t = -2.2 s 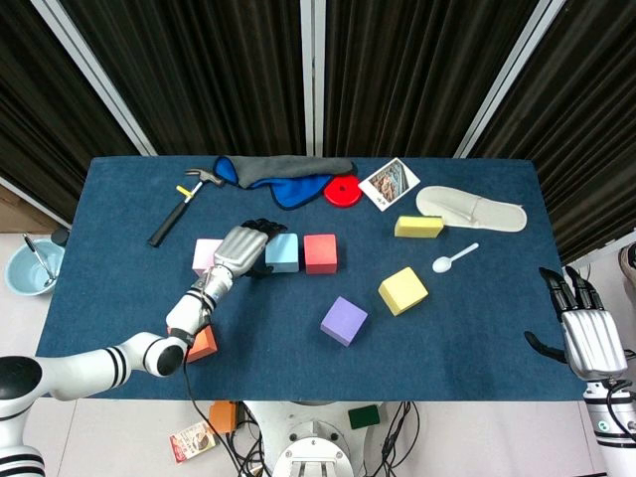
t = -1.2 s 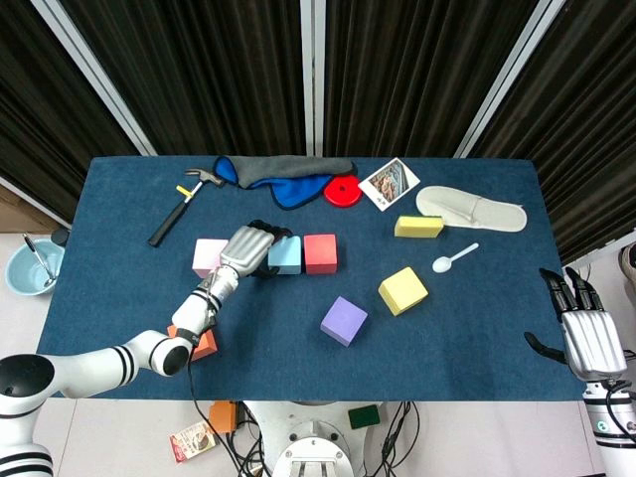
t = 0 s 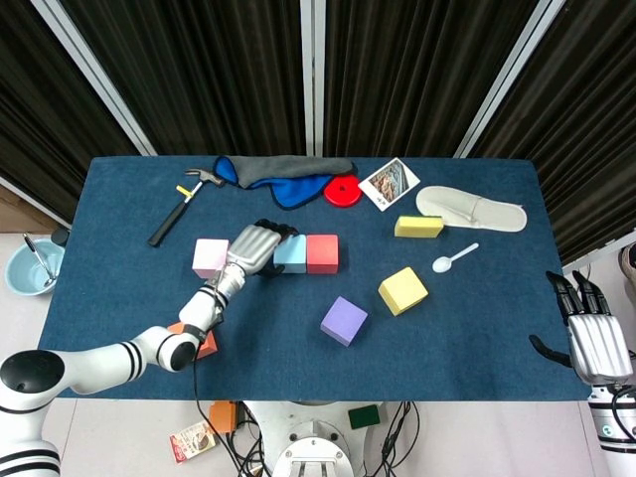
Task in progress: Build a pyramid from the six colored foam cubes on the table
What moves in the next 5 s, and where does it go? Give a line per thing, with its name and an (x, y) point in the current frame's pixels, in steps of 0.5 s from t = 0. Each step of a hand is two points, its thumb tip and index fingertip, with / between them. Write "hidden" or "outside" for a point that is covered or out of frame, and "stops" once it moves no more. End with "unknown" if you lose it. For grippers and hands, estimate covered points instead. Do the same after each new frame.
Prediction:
pink foam cube: (211, 258) (211, 258) (211, 258) (213, 259) (215, 259) (215, 257) (222, 249) (246, 249) (257, 251) stops
left robot hand: (284, 267)/(298, 234) (281, 269)/(297, 234) (285, 268)/(300, 231) (244, 264)/(262, 220) (215, 273)/(233, 234) (215, 272)/(232, 234) (223, 262)/(234, 227) (248, 263)/(258, 226) (261, 265)/(270, 229) stops
right robot hand: (530, 336)/(547, 272) (531, 337)/(547, 273) (532, 338)/(548, 273) (528, 335)/(544, 271) (521, 335)/(536, 271) (520, 336)/(534, 272) (518, 336)/(531, 272) (521, 337)/(536, 273) (524, 338)/(539, 275) stops

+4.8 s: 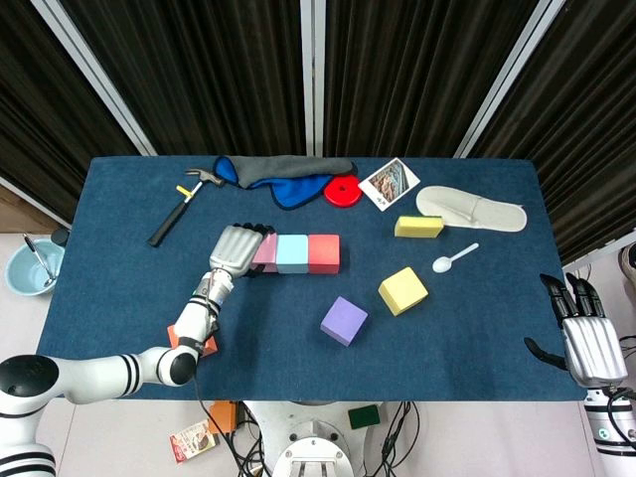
left robot hand: (264, 265)/(274, 231) (264, 265)/(273, 231) (264, 266)/(273, 232) (266, 267)/(276, 231) (268, 271)/(277, 231) (265, 268)/(275, 226) (245, 260)/(254, 217) (229, 259)/(240, 215) (256, 267)/(268, 223) (257, 265)/(266, 230) (258, 266)/(268, 231)

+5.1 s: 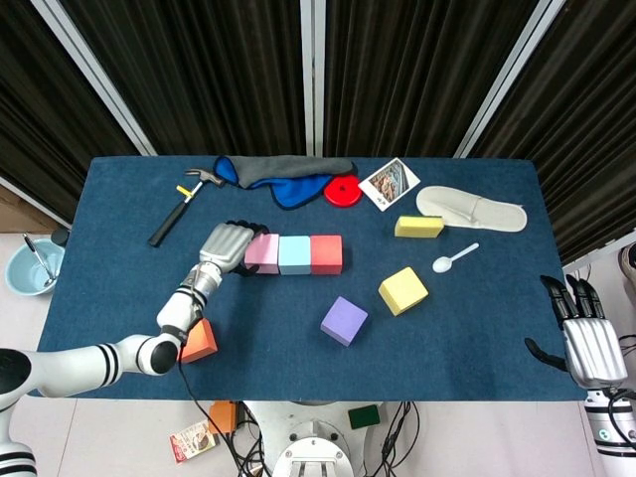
left robot hand: (258, 266)/(268, 232) (258, 267)/(267, 233) (259, 269)/(267, 234) (259, 268)/(267, 233) (260, 267)/(269, 233) (265, 270)/(271, 232) (261, 269)/(266, 225) (234, 262)/(246, 215) (240, 266)/(255, 214) (248, 266)/(265, 216) (236, 267)/(250, 215)
right robot hand: (526, 339)/(541, 276) (525, 339)/(541, 276) (525, 339)/(541, 276) (525, 339)/(541, 276) (527, 340)/(543, 277) (526, 338)/(541, 275) (524, 338)/(539, 275) (522, 338)/(537, 275) (524, 338)/(540, 276) (526, 339)/(542, 277) (514, 340)/(524, 277)

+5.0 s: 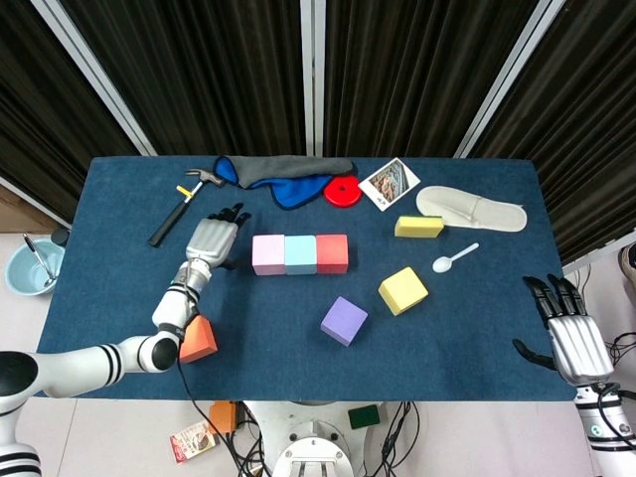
orange foam cube: (192, 339) (192, 339) (192, 339) (192, 339) (192, 335) (207, 294) (238, 259) (276, 244) (284, 243) stops
left robot hand: (236, 267)/(250, 215) (215, 271)/(225, 223) (208, 320)/(216, 268) (204, 358)/(210, 299) (197, 355)/(206, 308) (208, 312)/(220, 271) (238, 276)/(254, 237) (274, 260)/(296, 224) (283, 258)/(305, 223) stops
right robot hand: (514, 340)/(524, 277) (466, 342)/(454, 281) (473, 341)/(463, 280) (475, 340)/(467, 278) (477, 339)/(470, 277) (484, 340)/(480, 278) (488, 341)/(487, 278) stops

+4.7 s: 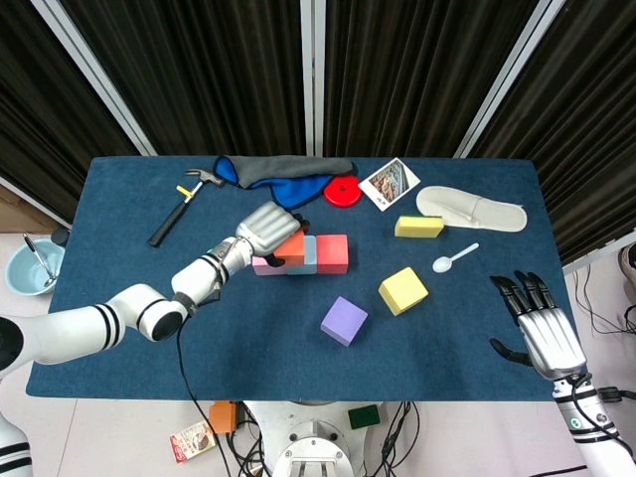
yellow foam cube: (402, 291) (402, 291) (402, 291) (402, 291) (402, 291) (402, 291) (402, 291) (402, 291) (401, 288) (393, 267) (370, 235)
left robot hand: (284, 261)/(308, 228) (283, 260)/(307, 226) (281, 259)/(305, 225) (287, 261)/(304, 224) (302, 260)/(311, 216) (260, 252)/(267, 195) (196, 265)/(198, 201) (177, 277)/(175, 214) (176, 279)/(173, 216) (172, 285)/(167, 221) (172, 293)/(166, 230)
right robot hand: (491, 340)/(491, 277) (490, 340)/(491, 277) (490, 340)/(490, 277) (490, 340)/(490, 277) (491, 340)/(491, 277) (481, 334)/(468, 273) (456, 317)/(427, 262) (435, 307)/(402, 261) (420, 302)/(396, 263) (406, 282)/(390, 242) (380, 252)/(370, 208)

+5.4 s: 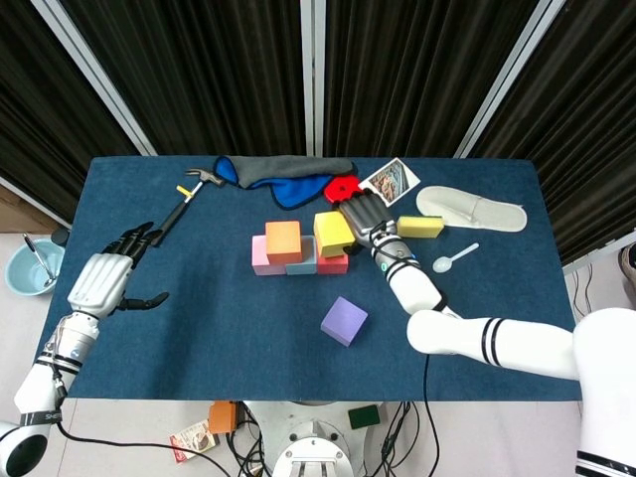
yellow foam cube: (334, 234) (325, 238) (321, 240) (319, 241) stops
right robot hand: (344, 248)/(334, 205) (335, 253)/(325, 209) (332, 255)/(321, 211) (329, 256)/(320, 212) (331, 257)/(320, 213) (331, 257)/(320, 212) (328, 256)/(320, 211) (327, 256)/(320, 211) (325, 256)/(318, 212) (327, 258)/(315, 209) (349, 254)/(331, 199)

